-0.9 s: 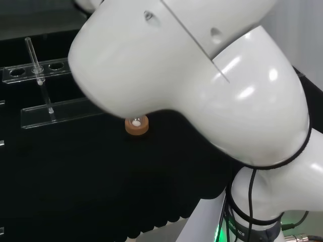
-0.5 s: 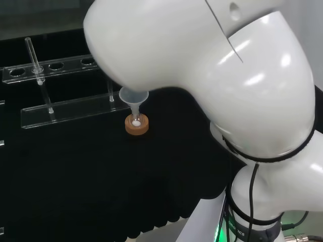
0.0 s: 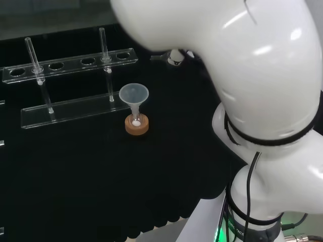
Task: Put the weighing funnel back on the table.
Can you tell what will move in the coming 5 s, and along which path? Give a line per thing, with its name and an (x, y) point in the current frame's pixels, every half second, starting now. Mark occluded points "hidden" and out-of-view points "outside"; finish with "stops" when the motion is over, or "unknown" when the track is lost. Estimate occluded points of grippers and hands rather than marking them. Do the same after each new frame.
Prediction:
glass weighing funnel: (171, 57) (176, 58) (182, 59) (187, 61) (187, 70) (188, 78) (187, 84) (185, 86) (182, 87) (180, 88) (179, 88)
robot's hand: (177, 59) (180, 62) (170, 59) (192, 67) (191, 79) (188, 82) (188, 89) (186, 89) (184, 90) (181, 90) (180, 91)

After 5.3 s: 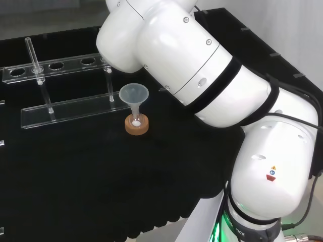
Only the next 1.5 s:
robot's hand: (178, 90) (173, 86) (176, 76) (177, 67)

